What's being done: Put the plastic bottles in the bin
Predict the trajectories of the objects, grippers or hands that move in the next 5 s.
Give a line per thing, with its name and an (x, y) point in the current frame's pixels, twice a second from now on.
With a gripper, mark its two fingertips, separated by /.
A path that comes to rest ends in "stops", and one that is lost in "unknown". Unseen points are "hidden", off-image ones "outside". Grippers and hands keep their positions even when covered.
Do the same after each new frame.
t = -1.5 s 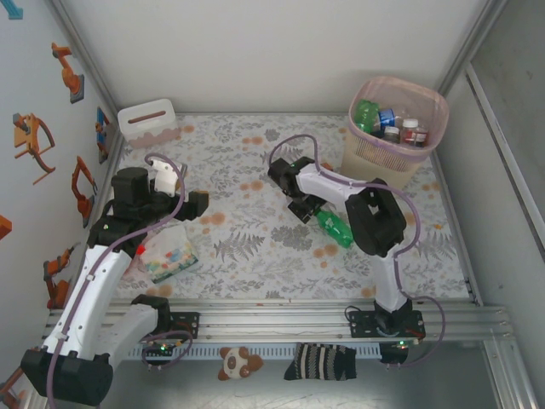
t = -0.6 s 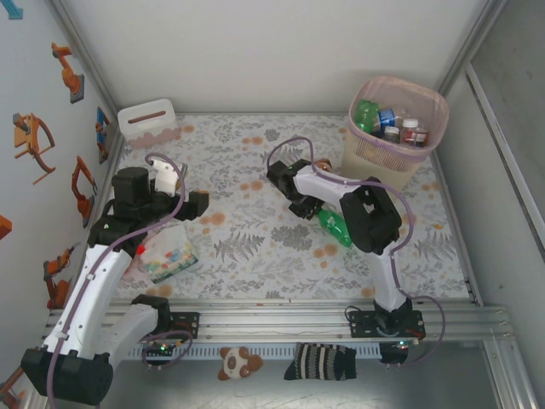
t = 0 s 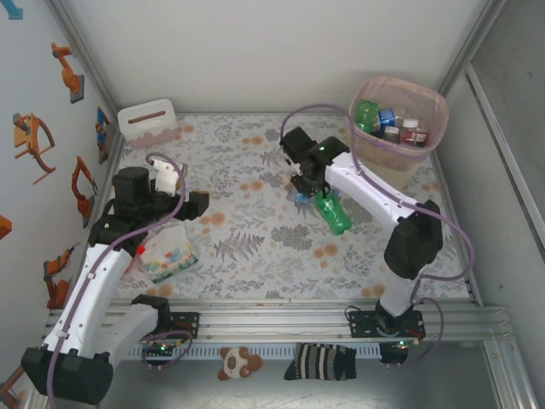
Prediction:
green plastic bottle with yellow cap: (332, 211) (365, 177) (397, 143) (423, 118) (422, 126) (422, 135) (426, 138) (427, 138) hidden (427, 138) (427, 138)
robot's right gripper: (309, 189)/(316, 184) (346, 145)/(356, 143) (402, 105)/(413, 106) (440, 73)/(450, 77) (430, 100)/(440, 104) (428, 113)/(437, 117) (423, 114)/(442, 122) (425, 109)/(439, 116) (371, 125)/(384, 128) (325, 152)/(338, 153) (314, 168)/(326, 181)

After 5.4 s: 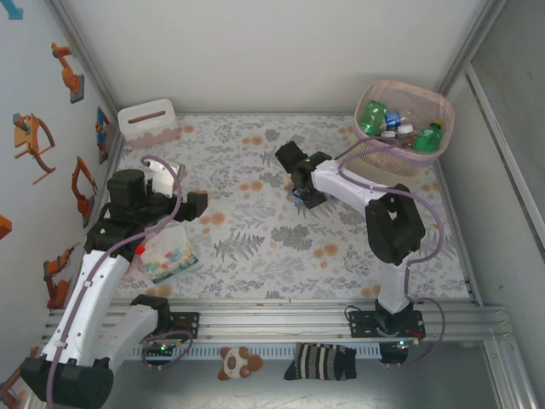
clear bottle with blue label: (314, 193) (314, 193) (314, 191) (314, 190) (314, 193) (313, 195) (312, 195) (311, 194) (309, 183) (321, 148) (358, 114)
robot's right gripper: (305, 180)/(314, 200) (296, 184)/(305, 208) (297, 183)/(304, 204) (299, 183)/(304, 201) (298, 191)/(309, 212) (295, 182)/(309, 205) (298, 193)/(313, 215) (300, 198)/(311, 214) (292, 187)/(306, 201) (297, 151)/(317, 157) (356, 113)/(377, 119)

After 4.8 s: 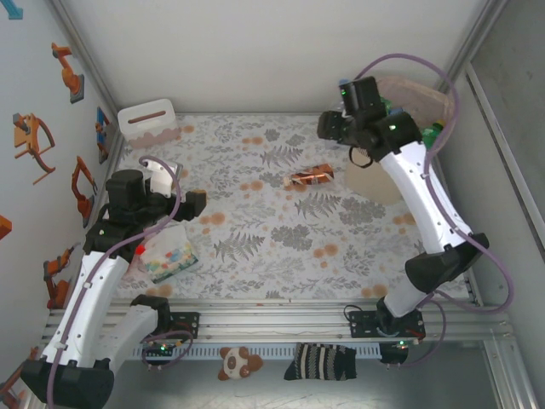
clear bottle with blue label: (339, 116) (386, 111) (414, 113) (412, 124) (411, 136) (410, 138) (410, 138) hidden hidden hidden (410, 138)
robot's left gripper: (174, 184)/(201, 193) (175, 184)/(202, 193) (175, 184)/(202, 193) (176, 184)/(202, 193) (176, 184)/(202, 193) (176, 184)/(202, 193) (176, 184)/(202, 193) (176, 184)/(202, 193) (185, 186)/(207, 193) stops
robot's right gripper: (326, 127)/(347, 131) (385, 103)/(407, 111) (393, 122)/(412, 131) (396, 138)/(419, 147) (404, 139)/(431, 148) (401, 128)/(415, 134) (396, 141)/(410, 146) (393, 133)/(407, 138) (352, 135)/(365, 138) (307, 155)/(323, 160) (289, 165)/(304, 177)

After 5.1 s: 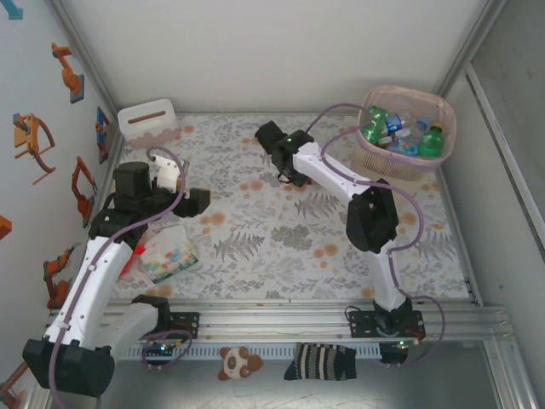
brown labelled drink bottle: (311, 176) (311, 176) (311, 176) (312, 174) (305, 158) (307, 137) (349, 116) (392, 95) (393, 112) (396, 122) (396, 122)
robot's right gripper: (288, 165)/(302, 177) (283, 170)/(294, 185) (285, 179)/(293, 191) (293, 187)/(297, 193) (292, 183)/(300, 187) (287, 168)/(297, 168) (330, 140)/(340, 142) (377, 132)/(387, 136) (385, 137)/(393, 143) (381, 125)/(395, 136) (393, 129)/(412, 139)

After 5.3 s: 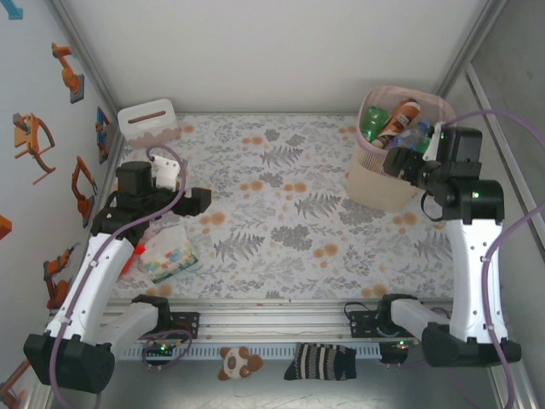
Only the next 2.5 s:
green plastic bottle with yellow cap: (431, 141) (431, 141) (431, 141) (430, 140) (426, 132) (424, 130)
clear bottle with blue label: (409, 138) (409, 138) (409, 138) (408, 137) (404, 130) (403, 129)
brown labelled drink bottle: (397, 122) (397, 122) (397, 122) (396, 121) (392, 114) (390, 112)
robot's left gripper: (178, 185)/(206, 192) (159, 200)/(190, 195) (150, 212)/(181, 209) (158, 201)/(188, 201) (158, 195)/(186, 194) (156, 191)/(184, 189)
robot's right gripper: (392, 160)/(422, 171) (377, 208)/(409, 216) (375, 220)/(405, 227) (371, 201)/(401, 204) (368, 195)/(396, 199) (368, 193)/(397, 197)

